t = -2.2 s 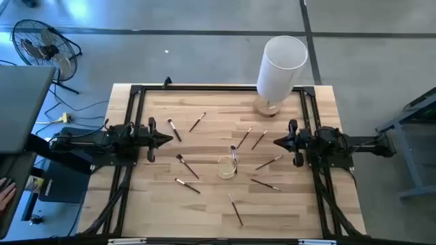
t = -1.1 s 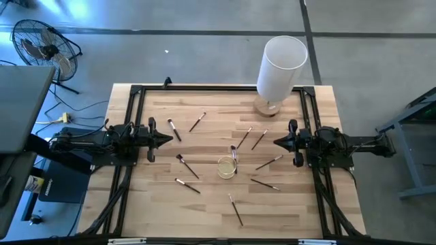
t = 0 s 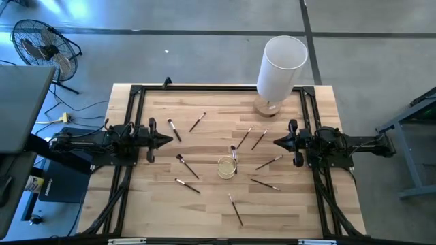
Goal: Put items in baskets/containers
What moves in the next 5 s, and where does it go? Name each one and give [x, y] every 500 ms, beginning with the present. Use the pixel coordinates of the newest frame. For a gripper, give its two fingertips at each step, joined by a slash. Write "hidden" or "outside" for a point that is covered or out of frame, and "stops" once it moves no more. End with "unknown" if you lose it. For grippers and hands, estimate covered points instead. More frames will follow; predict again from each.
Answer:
robot's left gripper: [173, 140]/[173, 140] [173, 134]/[173, 134] [178, 119]/[178, 119] [193, 97]/[193, 97] [191, 95]/[197, 100] [202, 106]/[207, 111] [204, 108]/[209, 113] [206, 107]/[211, 112] [204, 111]/[209, 116] [205, 113]/[210, 117] [204, 116]/[204, 116]

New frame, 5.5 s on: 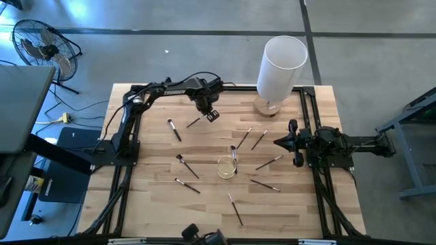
slim black-handled makeup brush: [197, 120] [207, 115] [221, 128] [226, 144] [227, 153] [228, 162] stops
robot's left gripper: [207, 113]/[207, 113] [215, 101]/[215, 101] [223, 116]/[223, 116] [232, 144]/[232, 144] [232, 151]/[232, 151] [231, 155]/[231, 155] [231, 153]/[232, 157] [232, 151]/[234, 156] [233, 151]/[235, 157] [219, 155]/[219, 157] [203, 156]/[203, 156]

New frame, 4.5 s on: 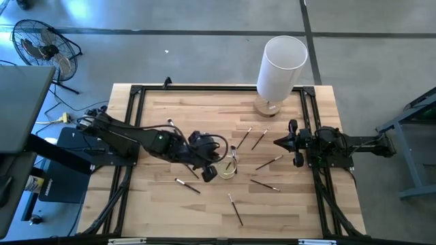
robot's left gripper: [219, 155]/[219, 157] [203, 156]/[203, 156] [182, 150]/[182, 150] [174, 146]/[174, 146] [174, 142]/[174, 142] [174, 138]/[174, 138] [173, 132]/[173, 132] stops
robot's right gripper: [274, 142]/[274, 142] [274, 142]/[274, 142] [275, 133]/[275, 133] [276, 125]/[276, 125] [280, 120]/[280, 120] [256, 114]/[256, 114] [261, 139]/[261, 139] [271, 154]/[276, 155] [278, 155]/[282, 157] [284, 152]/[288, 154] [283, 154]/[287, 157]

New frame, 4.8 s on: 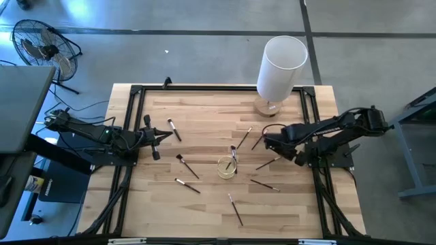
thin brown-tipped makeup brush: [269, 163] [269, 163] [270, 164] [267, 161] [263, 149] [258, 141] [246, 146] [236, 156] [230, 163] [227, 168] [227, 169]
robot's right gripper: [281, 154]/[285, 156] [282, 155]/[286, 158] [282, 156]/[283, 157] [276, 148]/[276, 148] [268, 130]/[268, 130] [262, 122]/[262, 122] [245, 142]/[245, 142] [232, 151]/[233, 151] [229, 157]/[229, 156] [230, 156]/[230, 153] [251, 145]/[251, 145]

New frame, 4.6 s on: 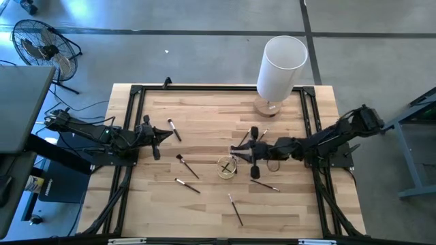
thick black-handled makeup brush: [174, 130] hidden hidden [174, 130] [174, 130] [174, 130] [174, 130] [174, 130] [174, 130] [189, 129] [203, 128]
robot's left gripper: [173, 132]/[173, 132] [173, 125]/[173, 125] [182, 123]/[182, 123] [173, 103]/[174, 104] [166, 114]/[172, 113] [166, 121]/[172, 119] [167, 122]/[173, 120] [168, 121]/[171, 120] [171, 122]/[171, 121] [179, 112]/[180, 112] [201, 109]/[201, 109]
robot's right gripper: [232, 153]/[232, 150] [257, 147]/[257, 146] [267, 157]/[268, 157] [267, 154]/[267, 154] stops

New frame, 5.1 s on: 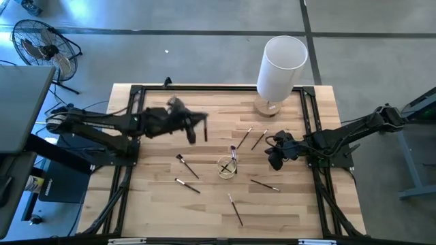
thick black-handled makeup brush: [206, 127] [215, 141] [224, 155] [229, 163] stops
robot's left gripper: [208, 115]/[208, 115] [229, 146]/[229, 146] [234, 160]/[234, 160] [233, 160]/[233, 161] [233, 160]/[233, 162] [233, 155]/[233, 164] [225, 123]/[228, 130] [202, 129]/[202, 129] [193, 141]/[193, 141] [174, 127]/[174, 127] [166, 115]/[166, 115]
robot's right gripper: [265, 152]/[265, 152] [265, 153]/[265, 152] [265, 154]/[265, 154] [265, 154]/[265, 154] [265, 156]/[265, 156] [265, 156]/[265, 156] [265, 156]/[265, 156] [263, 156]/[263, 155] [259, 154]/[259, 153] [250, 125]/[250, 125] [259, 134]/[259, 134]

